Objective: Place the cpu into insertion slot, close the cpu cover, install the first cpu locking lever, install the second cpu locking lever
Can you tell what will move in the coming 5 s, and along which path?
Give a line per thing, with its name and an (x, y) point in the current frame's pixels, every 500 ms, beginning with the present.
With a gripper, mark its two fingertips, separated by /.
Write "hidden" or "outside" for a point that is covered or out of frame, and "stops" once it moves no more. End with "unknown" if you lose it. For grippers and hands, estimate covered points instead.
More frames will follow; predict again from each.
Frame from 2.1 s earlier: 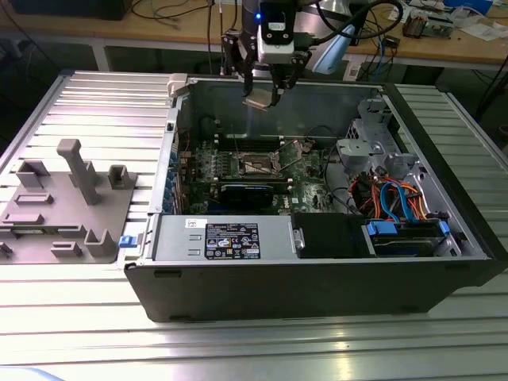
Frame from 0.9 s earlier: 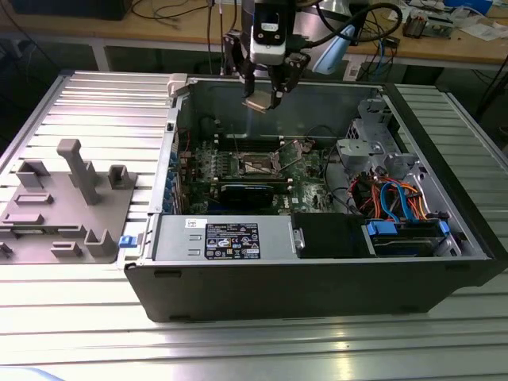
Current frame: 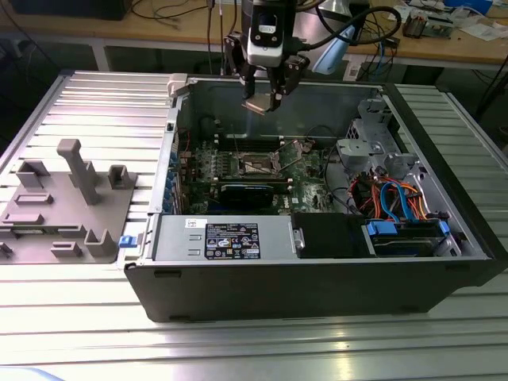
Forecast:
silver cpu chip: (260, 103) (260, 105) (260, 106) (260, 106) (260, 106) (259, 106) (259, 108) (259, 109) (258, 111) stops
gripper: (273, 108)/(251, 98) (273, 110)/(251, 100) (272, 111)/(251, 101) (272, 111)/(251, 101) (272, 111)/(251, 101) (272, 111)/(251, 101) (271, 114)/(253, 102) (270, 116)/(253, 103) (268, 119)/(254, 105) stops

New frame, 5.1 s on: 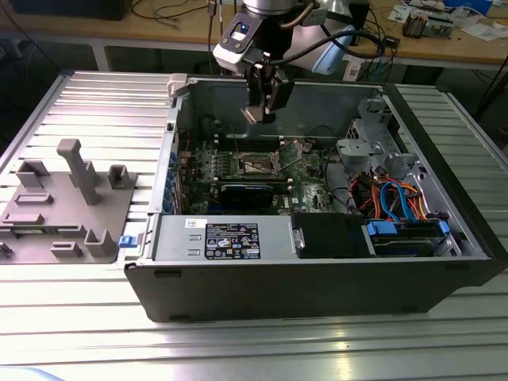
silver cpu chip: (258, 113) (258, 115) (258, 116) (257, 118) (257, 119) (257, 120) (258, 123) (258, 127) stops
gripper: (266, 121)/(255, 107) (266, 122)/(256, 108) (265, 124)/(257, 109) (264, 128)/(256, 113) (264, 129)/(256, 114) (263, 129)/(256, 114) (262, 131)/(257, 116) (262, 136)/(259, 121) stops

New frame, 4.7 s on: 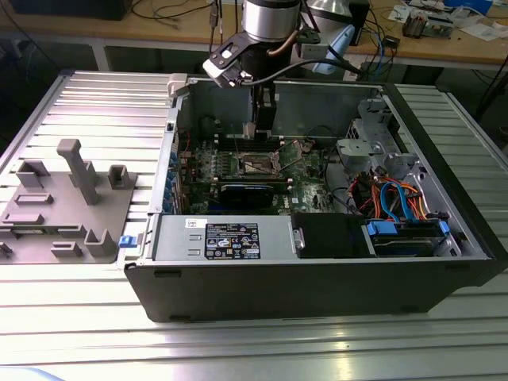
silver cpu chip: (257, 130) (257, 130) (258, 133) (260, 137) (260, 138) (261, 140) (261, 141) (261, 141) (261, 144) stops
gripper: (260, 139)/(258, 124) (260, 139)/(258, 124) (260, 141)/(258, 126) (262, 144)/(260, 129) (264, 148)/(262, 133) (264, 148)/(262, 133) (264, 148)/(262, 133) (264, 148)/(262, 134) (264, 152)/(262, 138) stops

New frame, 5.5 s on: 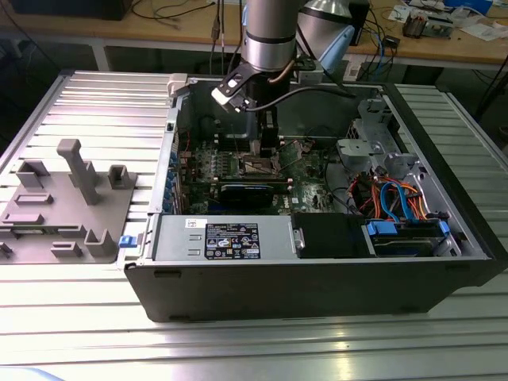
silver cpu chip: (262, 148) (262, 149) (261, 150) (260, 154) (259, 158) (258, 160) (258, 161) stops
gripper: (265, 156)/(263, 141) (265, 156)/(263, 142) (265, 156)/(263, 142) (261, 162)/(259, 148) (260, 165)/(259, 151) (260, 167)/(258, 153) stops

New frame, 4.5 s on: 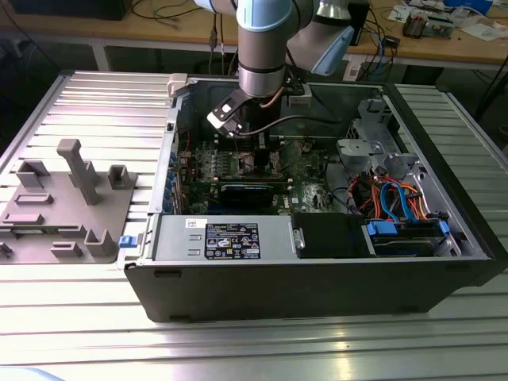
gripper: (259, 172)/(257, 158) (259, 171)/(257, 157) (258, 172)/(258, 158) (258, 173)/(258, 159) (259, 171)/(258, 157) (259, 171)/(258, 157) (259, 171)/(257, 157) (259, 173)/(257, 158) (259, 173)/(257, 158) (259, 170)/(258, 153) (260, 161)/(259, 145)

